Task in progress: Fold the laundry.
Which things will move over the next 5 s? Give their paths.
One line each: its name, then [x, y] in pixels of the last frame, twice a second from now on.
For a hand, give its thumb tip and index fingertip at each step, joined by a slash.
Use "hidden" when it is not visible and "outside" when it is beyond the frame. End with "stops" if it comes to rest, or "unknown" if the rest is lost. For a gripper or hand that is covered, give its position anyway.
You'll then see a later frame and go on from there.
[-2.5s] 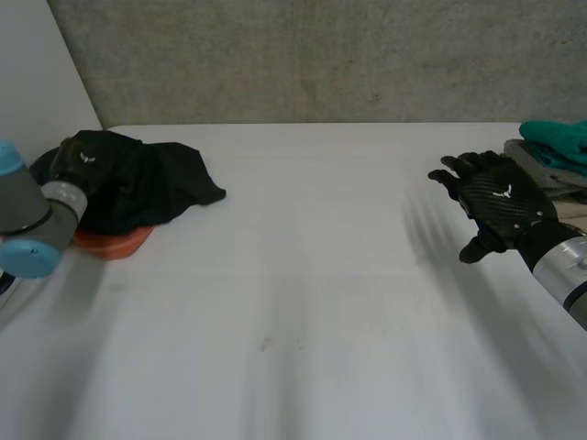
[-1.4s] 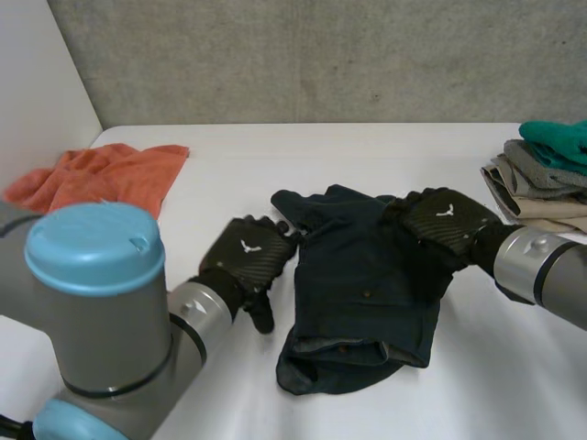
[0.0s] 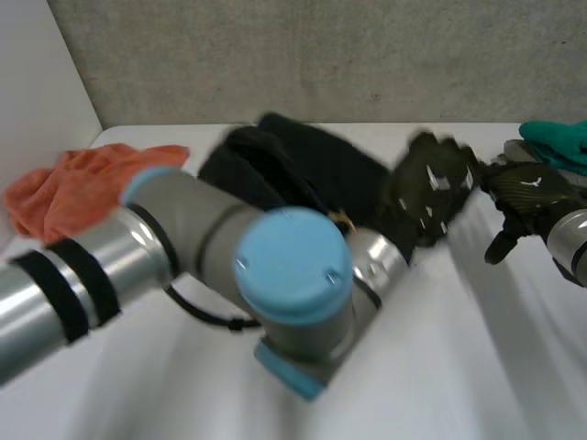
black shorts: [301, 191] [298, 212] [295, 233] [302, 244] [325, 239] [347, 235] [336, 211] [307, 99] [280, 170] [283, 214] [309, 238]
left robot hand: [440, 231]/[475, 170] [332, 237]/[361, 170] [223, 242]/[247, 170] [169, 253]/[191, 180] [198, 271]/[221, 206] [227, 290]/[250, 233] [221, 192]/[234, 157] outside [219, 174]/[233, 139] [226, 250]/[246, 206] [226, 260]/[243, 220]
right robot hand: [490, 260]/[471, 170] [388, 282]/[367, 214] [287, 303]/[263, 258] [252, 293]/[227, 262] [317, 233]/[292, 208] [382, 174]/[358, 154] [413, 150]/[397, 126] outside [420, 180]/[402, 138] [399, 283]/[372, 218] [409, 275]/[383, 232]

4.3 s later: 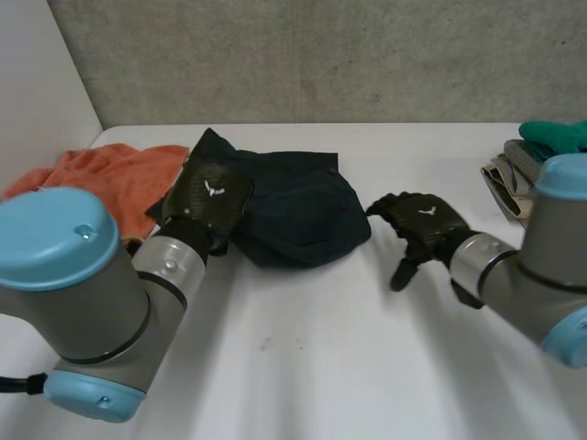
black shorts: [273, 204] [299, 228] [326, 258] [335, 50] [333, 178] [329, 234] [327, 238] [336, 238] [345, 238] [347, 245] [350, 268]
left robot hand: [226, 246]/[248, 200] [226, 256]/[244, 214] [228, 278]/[249, 245] outside [244, 284]/[257, 245] [219, 298]/[235, 257] [205, 311]/[224, 275] [207, 291]/[227, 256] [209, 267]/[229, 228] [213, 270]/[232, 233] [216, 291]/[233, 257]
right robot hand: [395, 287]/[367, 213] [405, 278]/[379, 226] [413, 276]/[389, 247] outside [404, 280]/[384, 249] [404, 280]/[385, 249] [404, 282]/[386, 251] [421, 299]/[400, 253] [434, 318]/[411, 263] [431, 322]/[408, 280] [439, 323]/[418, 290]

